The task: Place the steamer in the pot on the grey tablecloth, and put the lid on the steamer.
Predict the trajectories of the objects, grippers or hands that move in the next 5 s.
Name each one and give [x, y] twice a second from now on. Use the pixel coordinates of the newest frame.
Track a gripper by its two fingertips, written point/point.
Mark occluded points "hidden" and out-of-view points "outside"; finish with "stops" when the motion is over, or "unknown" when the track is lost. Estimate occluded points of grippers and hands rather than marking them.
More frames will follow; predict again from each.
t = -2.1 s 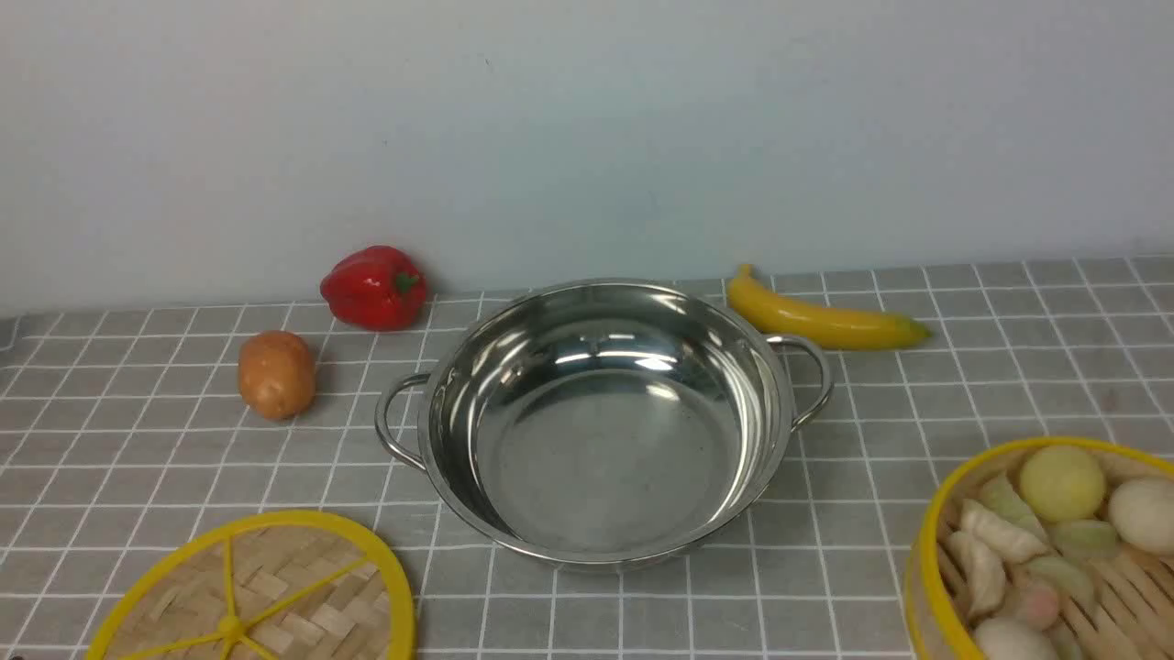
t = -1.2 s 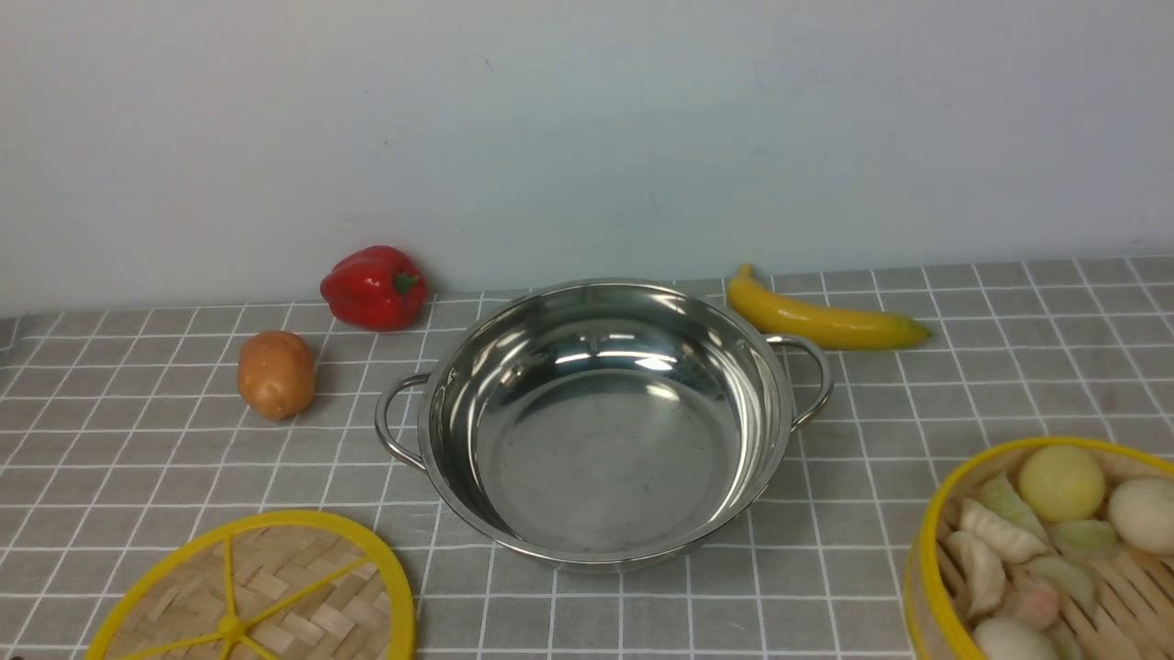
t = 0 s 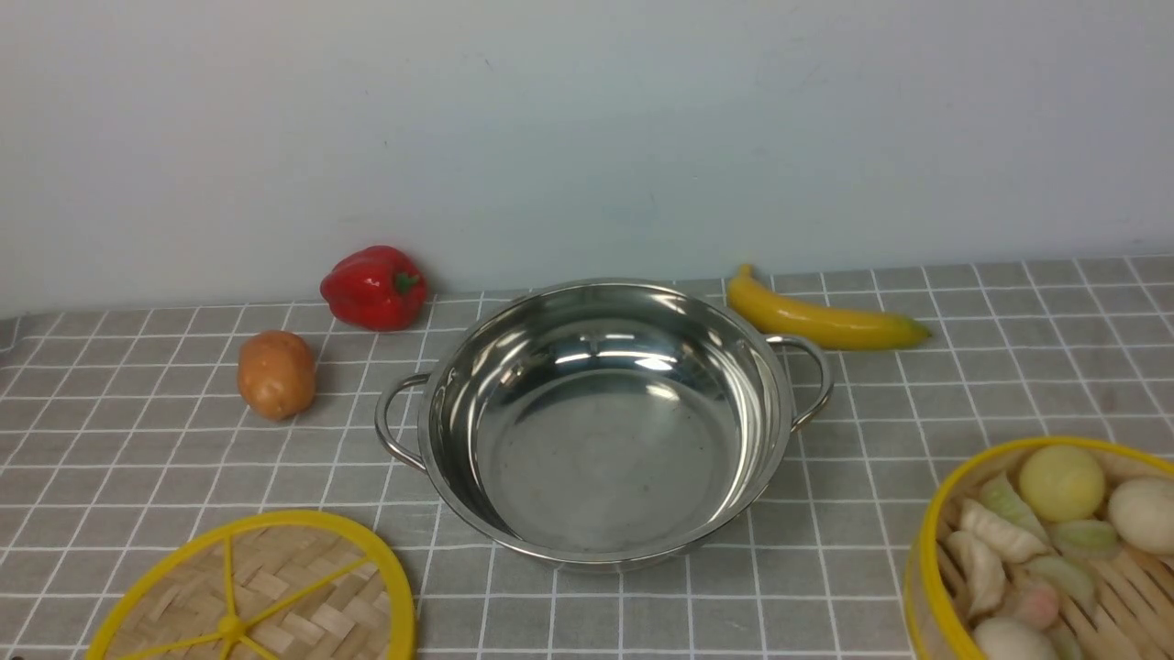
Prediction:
robot's right gripper: outside outside outside outside outside [1076, 409]/[1115, 402] [952, 520]/[988, 506] [933, 577]/[974, 564] [920, 609]/[960, 597] [914, 625]/[951, 614] [926, 625]/[938, 621]

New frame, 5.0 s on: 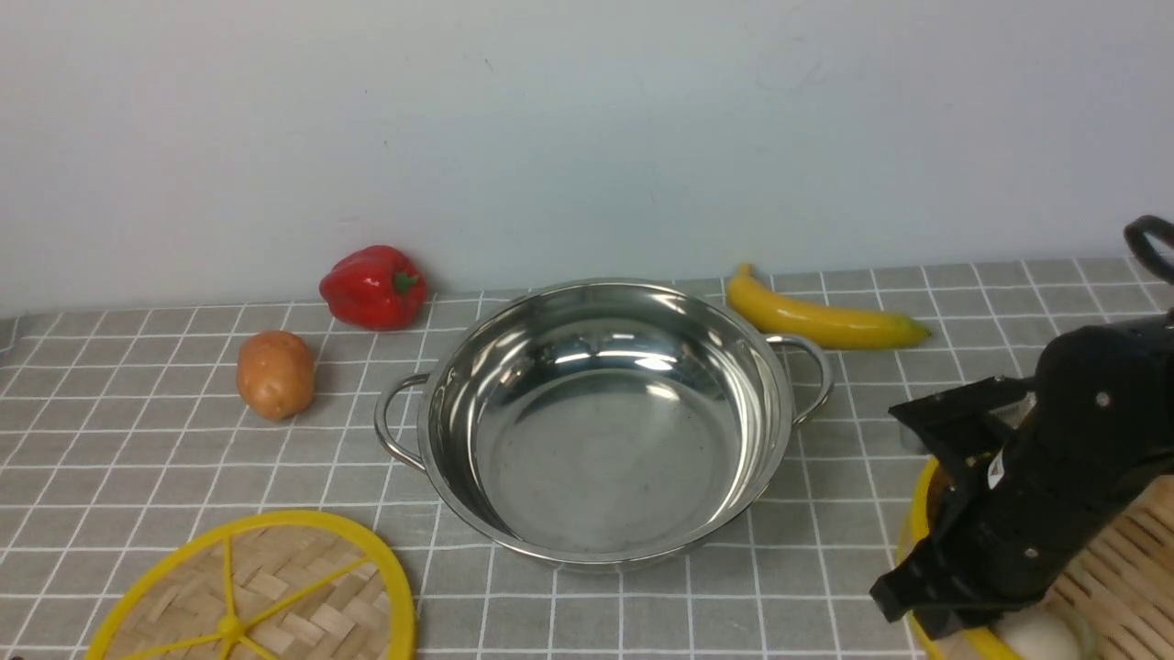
bamboo steamer with dumplings: [1075, 572] [1073, 508] [1013, 347] [895, 330] [766, 356] [637, 382] [609, 406] [607, 415] stops
robot's right gripper: [926, 625]/[938, 621] [961, 585]/[971, 580] [938, 421]/[947, 415] [672, 385]/[678, 375] [557, 422]/[561, 412] [576, 484]/[578, 474] [571, 532]/[573, 522] [567, 538]/[573, 512] [504, 450]/[527, 390] [515, 129]/[518, 125] [517, 61]/[519, 60]

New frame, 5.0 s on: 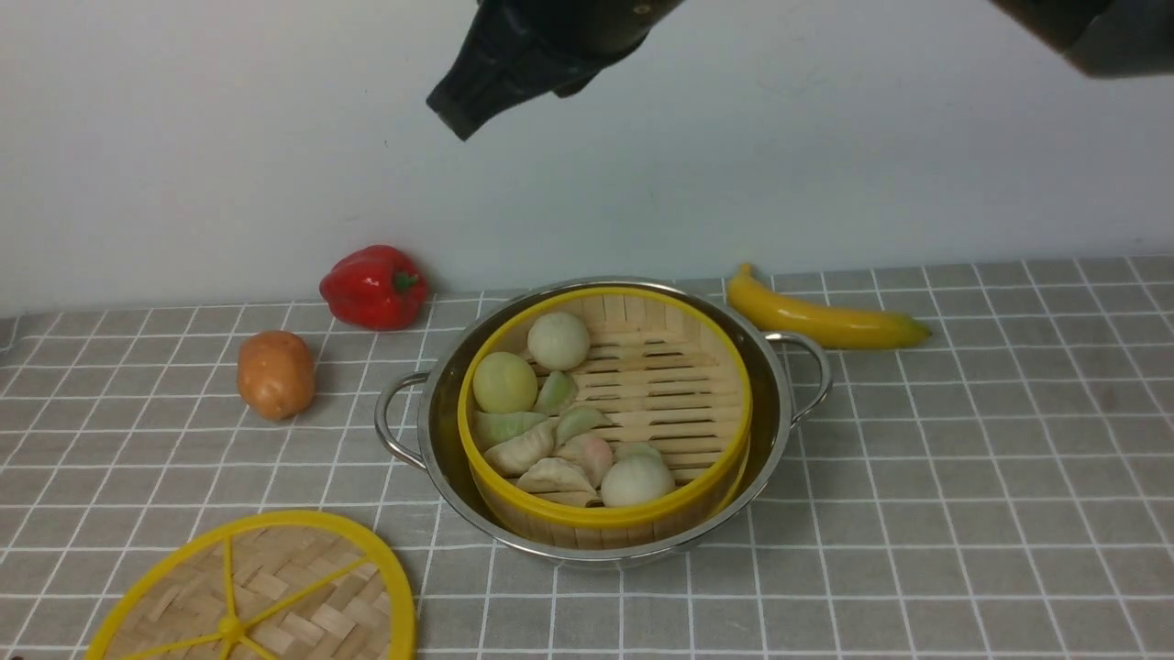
robot's left gripper: outside outside outside outside outside outside outside outside outside [23, 658]/outside [2, 623]/[97, 603]
robot's right gripper: [517, 61]/[519, 60] [614, 6]/outside outside outside outside outside outside outside stops

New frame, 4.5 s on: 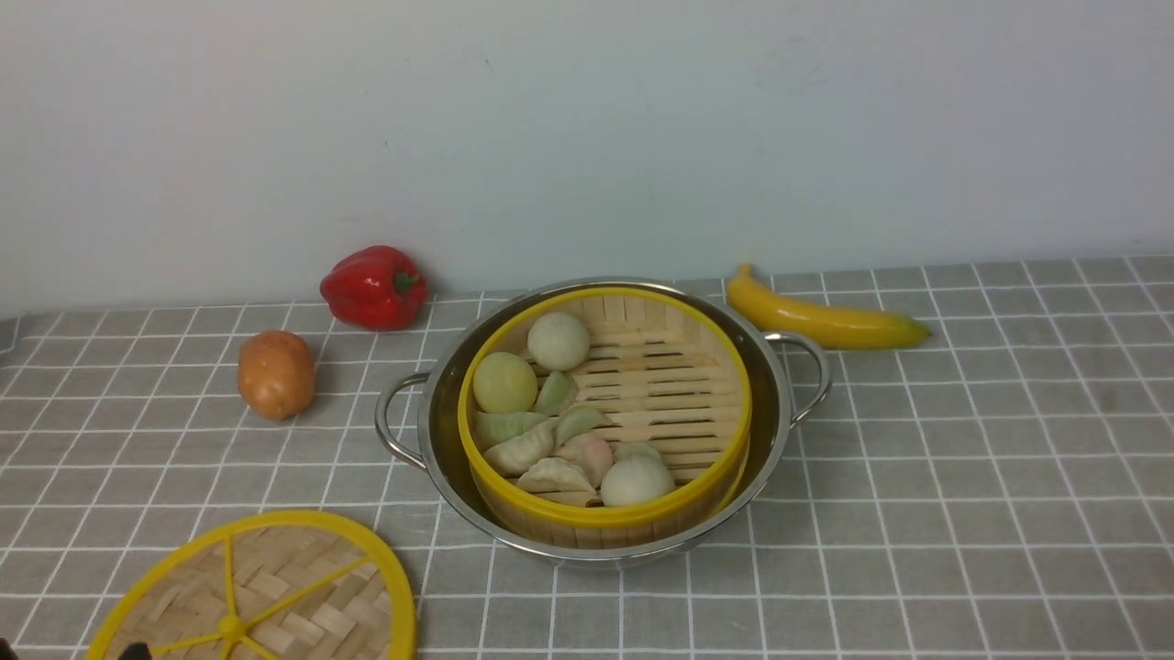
robot's left gripper: [23, 658]/outside [2, 623]/[97, 603] outside/[76, 592] outside/[76, 591] [59, 592]/[161, 585] outside/[110, 653] [107, 611]/[202, 622] [168, 619]/[252, 628] [195, 606]/[246, 608] [193, 600]/[254, 603] [212, 632]/[261, 634]

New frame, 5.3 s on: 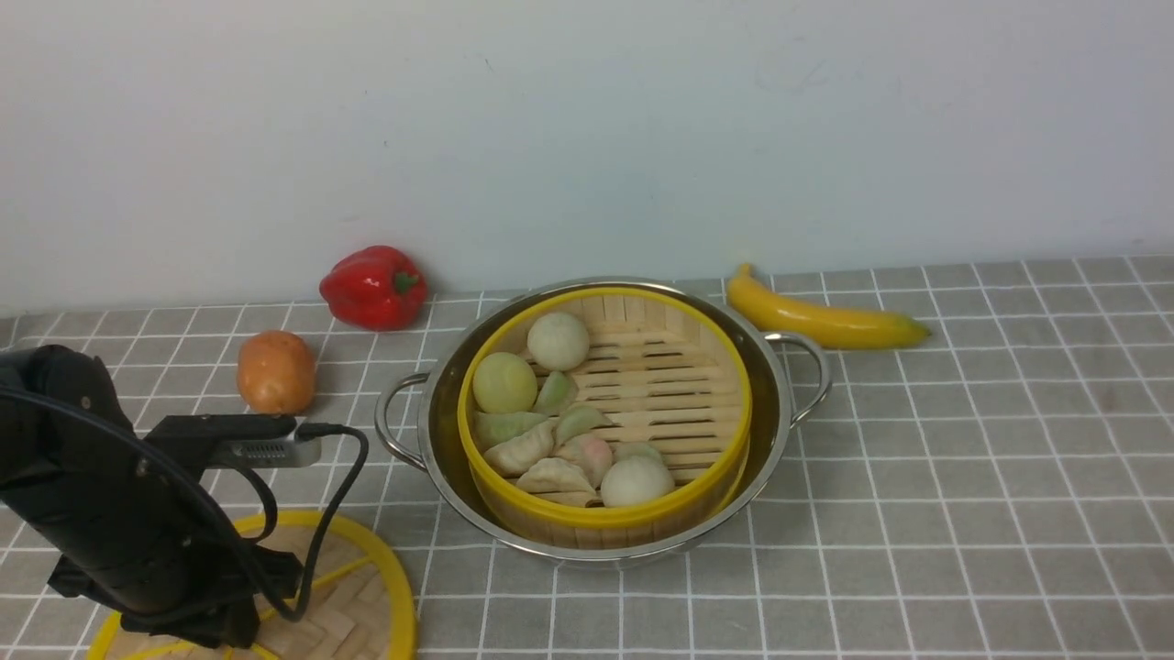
woven bamboo lid with yellow rim: [246, 636] [229, 618] [264, 321] [526, 304] [576, 365] [589, 365] [595, 373] [601, 382] [605, 389] [613, 377] [606, 374]
robot's left gripper: [226, 634]/[251, 634] [209, 608]/[227, 609] [217, 282]/[236, 285] [494, 259]/[505, 269] [560, 316]/[566, 330] [576, 317]/[580, 332] [587, 335]/[592, 349] [592, 344]/[597, 358] [595, 340]/[600, 354] [599, 334]/[603, 348] [597, 329]/[601, 344]

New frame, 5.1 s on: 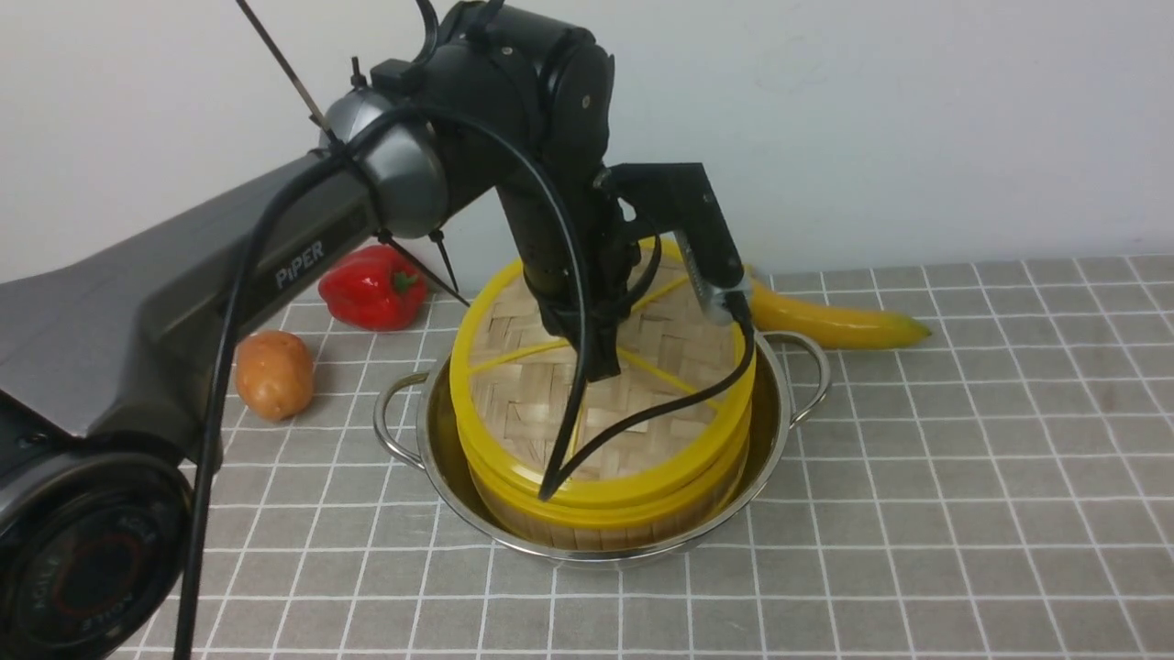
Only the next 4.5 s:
woven bamboo lid with yellow rim: [604, 374] [613, 368] [613, 367] [606, 377] [594, 393] [591, 395] [595, 386] [599, 381] [604, 387] [609, 394]
robot's left gripper: [592, 328]/[596, 342] [597, 317]/[602, 331] [597, 318]/[605, 331] [593, 330]/[603, 342] [585, 347]/[593, 360] [582, 353]/[588, 366] [603, 340]/[609, 353] [591, 337]/[597, 349] [601, 355]/[608, 367] [607, 348]/[614, 360]

